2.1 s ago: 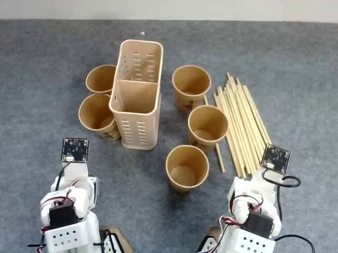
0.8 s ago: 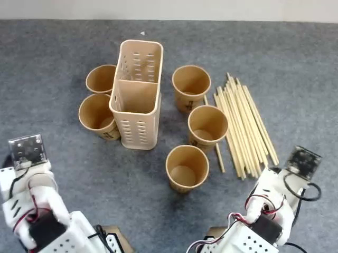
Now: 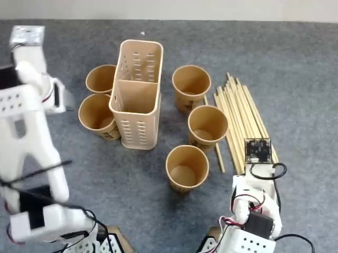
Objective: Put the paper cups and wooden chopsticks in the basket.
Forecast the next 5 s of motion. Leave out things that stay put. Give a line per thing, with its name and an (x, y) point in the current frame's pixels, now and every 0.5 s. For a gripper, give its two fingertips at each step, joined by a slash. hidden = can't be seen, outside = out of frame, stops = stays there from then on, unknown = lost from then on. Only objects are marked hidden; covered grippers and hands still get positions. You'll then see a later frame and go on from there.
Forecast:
brown paper cup: (100, 117) (100, 117) (100, 117) (95, 115) (78, 108) (43, 79) (107, 45) (137, 62) (138, 64) (139, 66) (139, 67)
brown paper cup: (208, 129) (208, 129) (208, 129) (203, 129) (202, 124) (211, 95) (221, 71) (221, 67) (195, 63) (169, 58) (148, 54)
left gripper: (35, 111)/(71, 108) (56, 110)/(88, 108) (70, 117)/(94, 115) (73, 116)/(86, 115) (62, 111)/(66, 110) (20, 84)/(27, 83) (84, 54)/(91, 54) (118, 67)/(125, 69) (86, 65)/(103, 62) (54, 63)/(81, 56) (35, 64)/(70, 55)
right gripper: (248, 181)/(255, 181) (247, 157)/(264, 157) (224, 133)/(248, 132) (219, 133)/(233, 133) (216, 128)/(223, 128) (229, 100)/(236, 99) (239, 72)/(248, 72) (239, 69)/(247, 69) (211, 69)/(222, 67) (184, 69)/(196, 66) (163, 68)/(181, 62)

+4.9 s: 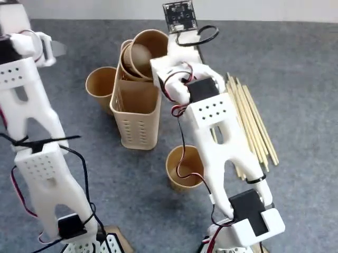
brown paper cup: (105, 89) (105, 89) (101, 86) (77, 68) (104, 40) (122, 36) (123, 42) (123, 42) (134, 46) (139, 54) (139, 59)
brown paper cup: (148, 54) (148, 54) (147, 55) (141, 59) (139, 61) stops
brown paper cup: hidden (191, 89) (191, 89) (191, 89) (191, 89) (191, 89) (191, 89) (192, 89) (194, 65) (192, 33) (146, 32)
left gripper: (29, 61)/(64, 51) (62, 76)/(96, 70) (79, 88)/(100, 85) (56, 72)/(65, 71) (77, 49)/(84, 49) (95, 45)/(102, 46) (99, 49)/(106, 50) (99, 50)/(106, 50) (109, 52)/(116, 53) (115, 61)/(135, 63) (66, 41)/(114, 42)
right gripper: (162, 70)/(175, 65) (170, 61)/(202, 50) (184, 64)/(219, 53) (175, 73)/(204, 64) (200, 78)/(226, 74) (205, 83)/(230, 81) (201, 87)/(225, 86) (201, 92)/(211, 91) (206, 69)/(213, 68) (213, 43)/(221, 42) (167, 41)/(175, 38)

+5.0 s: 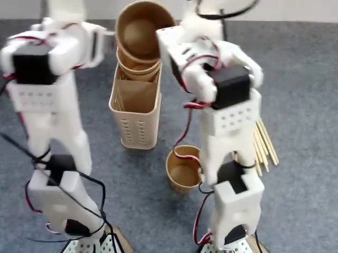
brown paper cup: (146, 32) (141, 43) (140, 49) (139, 53) stops
brown paper cup: (187, 168) (187, 168) (187, 168) (187, 168) (187, 168) (187, 168) (187, 168) (190, 123) (188, 53) (169, 47) (150, 42)
left gripper: (66, 41)/(114, 42) (24, 49)/(75, 41) (25, 53)/(75, 45) (36, 57)/(84, 51) (31, 70)/(74, 63) (22, 86)/(60, 76) (18, 88)/(55, 78) (23, 94)/(60, 85) (30, 96)/(67, 88) (33, 94)/(71, 87) (37, 92)/(75, 85)
right gripper: (167, 41)/(175, 38) (157, 53)/(165, 51) (173, 75)/(185, 73) (194, 99)/(213, 99) (195, 128)/(218, 123) (191, 158)/(218, 148) (193, 170)/(213, 163) (206, 126)/(213, 124) (208, 60)/(216, 57) (187, 53)/(195, 51) (166, 47)/(174, 44)

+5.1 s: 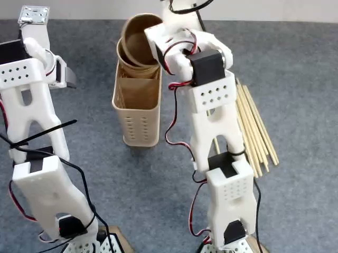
brown paper cup: (139, 65) (139, 65) (138, 65) (139, 66) (139, 66) (140, 65) (141, 65) (139, 65) (139, 65) (142, 66) (154, 71)
brown paper cup: (139, 58) (139, 58) (138, 58) (139, 60) (139, 60) (140, 60) (141, 60) (139, 60) (139, 60) (142, 60) (155, 65)
brown paper cup: (139, 62) (139, 62) (138, 62) (139, 63) (139, 63) (140, 62) (141, 62) (139, 62) (139, 62) (142, 63) (155, 67)
brown paper cup: (139, 54) (139, 54) (138, 54) (139, 56) (139, 57) (140, 57) (141, 57) (139, 57) (139, 57) (142, 57) (156, 62)
brown paper cup: (146, 41) (138, 49) (137, 49) (139, 52) (139, 54) (140, 53) (141, 53) (139, 53) (139, 53) (142, 54) (156, 59)
beige plastic basket: (138, 93) (138, 93) (137, 93) (138, 94) (138, 94) (138, 93) (140, 93) (138, 93) (138, 93) (140, 94) (149, 98)
left gripper: (38, 92)/(76, 85) (41, 89)/(78, 81) (74, 34)/(120, 33) (98, 50)/(138, 54) (99, 54)/(138, 59) (89, 54)/(131, 59) (82, 84)/(117, 87) (77, 84)/(112, 86) (78, 91)/(116, 95) (103, 103)/(124, 107) (125, 106)/(132, 108)
right gripper: (162, 45)/(170, 43) (152, 54)/(177, 46) (231, 82)/(257, 83) (245, 107)/(273, 110) (253, 123)/(285, 127) (251, 140)/(286, 143) (247, 148)/(279, 151) (244, 150)/(275, 153) (241, 150)/(272, 153) (237, 152)/(269, 153) (237, 153)/(268, 154)

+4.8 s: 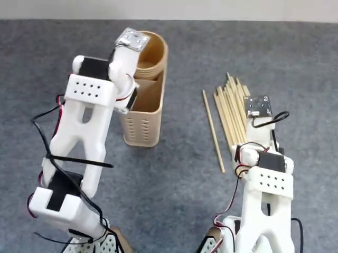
brown paper cup: (144, 66) (168, 77) (140, 61) (137, 63) stops
brown paper cup: (145, 61) (171, 71) (140, 55) (137, 57) stops
brown paper cup: (145, 63) (170, 74) (140, 57) (137, 60) stops
brown paper cup: (145, 58) (172, 69) (140, 52) (137, 54) stops
brown paper cup: (145, 54) (172, 65) (140, 49) (137, 51) stops
beige plastic basket: (142, 94) (159, 103) (140, 90) stops
pile of wooden chopsticks: (245, 126) (245, 126) (245, 126) (245, 126) (245, 126) (245, 126) (245, 126) (245, 126) (237, 127) (228, 130) (226, 132)
wooden chopstick: (213, 131) (213, 131) (213, 131) (213, 131) (213, 131) (213, 131) (213, 131) (213, 131) (212, 132) (209, 137) (208, 143)
small bunch of wooden chopsticks: (253, 122) (253, 122) (253, 122) (253, 122) (253, 122) (253, 122) (255, 119) (255, 115) (245, 117) (232, 119) (231, 119)
left gripper: (119, 106)/(126, 108) (134, 106)/(140, 108) (119, 97)/(125, 98) (109, 98)/(136, 101) (95, 97)/(133, 100) (42, 132)/(77, 126) (35, 153)/(68, 145) (50, 159)/(82, 152) (53, 158)/(84, 151) stops
right gripper: (237, 153)/(268, 154) (237, 153)/(268, 154) (236, 154)/(267, 156) (236, 154)/(267, 156) (236, 151)/(266, 153) (240, 134)/(265, 136) (243, 124)/(265, 126) (244, 123)/(263, 125) (236, 126)/(252, 127) (231, 126)/(250, 126) (234, 124)/(258, 125)

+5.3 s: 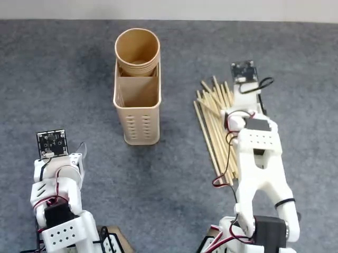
small bunch of wooden chopsticks: (231, 119) (230, 119) (230, 119) (230, 119) (230, 119) (229, 120) (230, 119) (234, 90) (240, 54) (227, 33) (211, 26)
left gripper: (53, 158)/(85, 151) (56, 158)/(88, 152) (60, 158)/(92, 153) stops
right gripper: (229, 127)/(253, 126) (230, 133)/(254, 133) (232, 138)/(255, 138) (222, 132)/(245, 131) (220, 120)/(242, 117) (221, 122)/(240, 119) (225, 123)/(235, 121) (232, 101)/(239, 100) (238, 74)/(246, 73) (223, 46)/(231, 46) (204, 28)/(214, 28)

